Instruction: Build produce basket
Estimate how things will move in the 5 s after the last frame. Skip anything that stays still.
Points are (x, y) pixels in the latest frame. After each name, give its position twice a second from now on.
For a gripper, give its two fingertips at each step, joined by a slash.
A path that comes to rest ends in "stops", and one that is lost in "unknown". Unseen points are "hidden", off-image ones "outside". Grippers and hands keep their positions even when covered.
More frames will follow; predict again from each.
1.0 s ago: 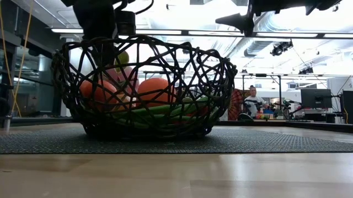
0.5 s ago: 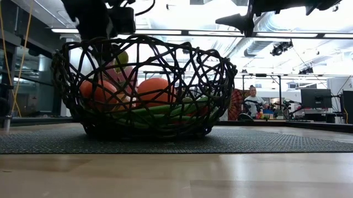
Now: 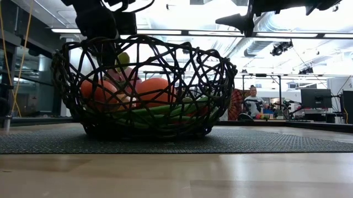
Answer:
robot's left gripper: (122, 79)/(120, 72) (121, 80)/(119, 71) (125, 67)/(120, 44) outside outside outside (143, 2)/outside outside outside (90, 18)/(90, 18) (89, 22)/(89, 22)
robot's right gripper: outside/(215, 19) outside/(215, 19) outside/(215, 19) outside/(215, 20) outside/(215, 18) outside/(215, 17) outside/(214, 7) stops

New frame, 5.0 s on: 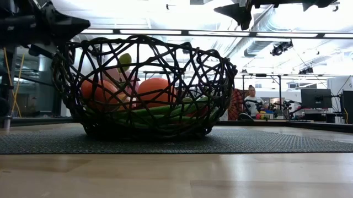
robot's left gripper: (89, 22)/(89, 22) (87, 31)/(87, 31) (86, 33)/(86, 33) (86, 33)/(86, 33) (86, 33)/(86, 33) (86, 33)/(86, 33) (86, 37)/(86, 37) stops
robot's right gripper: outside/(214, 8) outside/(214, 8) outside/(214, 8) outside/(236, 3) (276, 12)/(275, 12) (280, 35)/(280, 35) (283, 46)/(283, 46) (283, 45)/(283, 45) (276, 48)/(276, 48) stops

